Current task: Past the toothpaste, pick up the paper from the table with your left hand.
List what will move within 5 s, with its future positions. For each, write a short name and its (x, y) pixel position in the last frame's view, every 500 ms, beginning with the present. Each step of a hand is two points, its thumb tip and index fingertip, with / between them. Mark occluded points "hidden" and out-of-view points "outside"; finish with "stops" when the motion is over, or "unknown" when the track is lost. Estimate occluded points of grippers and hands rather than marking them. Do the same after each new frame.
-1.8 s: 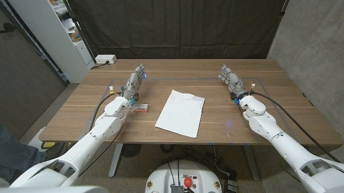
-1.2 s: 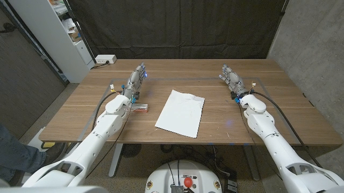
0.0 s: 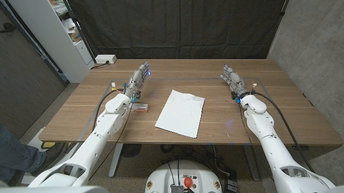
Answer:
left robot hand: (147, 65)/(147, 61) (148, 65)/(148, 61) (147, 65)/(148, 61) (147, 65)/(147, 61) (148, 66)/(148, 62) (151, 66)/(151, 62) (155, 66)/(153, 62) (156, 67)/(154, 61) (158, 69)/(154, 60) (160, 71)/(156, 60) (164, 74)/(160, 61)
right robot hand: (221, 76)/(226, 64) (221, 76)/(227, 65) (221, 76)/(227, 65) (221, 76)/(227, 64) (223, 76)/(229, 64) (225, 75)/(231, 64) (226, 75)/(232, 64) stops

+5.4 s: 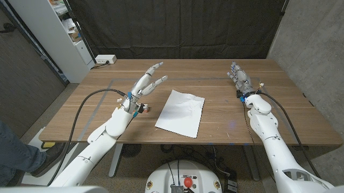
left robot hand: (167, 77)/(163, 63) (171, 82)/(167, 66) (174, 87)/(171, 70) (176, 92)/(173, 73) (178, 96)/(175, 78) (179, 101)/(176, 82) (179, 106)/(178, 86) (180, 110)/(180, 92) (180, 113)/(182, 94) (182, 114)/(183, 96) (182, 116)/(184, 98)

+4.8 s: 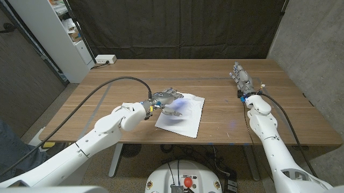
white sheet of paper: (182, 113) (182, 113) (182, 113) (182, 113) (182, 113) (182, 112) (181, 110) (178, 108) (178, 108) (176, 106) (176, 103)
left robot hand: (182, 115)/(184, 96) (183, 117)/(184, 99) (183, 120)/(183, 102) (182, 121)/(183, 103) (182, 122)/(183, 105) (183, 121)/(182, 106) (182, 118)/(183, 107) (180, 116)/(183, 108) (179, 115)/(182, 109) (179, 113)/(182, 107) (179, 110)/(182, 104)

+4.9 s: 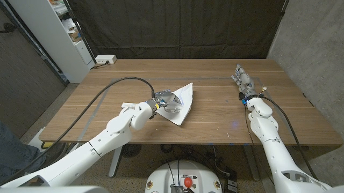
white sheet of paper: (176, 103) (176, 101) (176, 99) (176, 96) (177, 94) (177, 91) (178, 88) (178, 86) (177, 82) (176, 80) (176, 78)
left robot hand: (179, 110)/(182, 105) (179, 108)/(182, 102) (179, 106)/(182, 100) (180, 103)/(183, 97) (181, 101)/(184, 94) (181, 98)/(185, 92) (181, 96)/(185, 89) (181, 93)/(185, 87) (181, 90)/(185, 84) (180, 87)/(184, 81) (180, 85)/(184, 79)

